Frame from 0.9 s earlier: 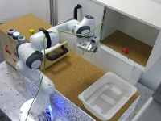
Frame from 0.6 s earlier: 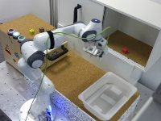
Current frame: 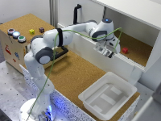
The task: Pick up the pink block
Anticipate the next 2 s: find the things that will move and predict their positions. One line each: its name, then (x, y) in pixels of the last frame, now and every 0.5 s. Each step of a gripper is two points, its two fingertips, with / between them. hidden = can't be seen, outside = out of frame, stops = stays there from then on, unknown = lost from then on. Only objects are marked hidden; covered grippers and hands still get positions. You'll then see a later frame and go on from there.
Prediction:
gripper: (113, 54)/(106, 50) (119, 51)/(112, 46) (124, 50)/(117, 45) (126, 50)/(119, 46) (129, 49)/(121, 45)

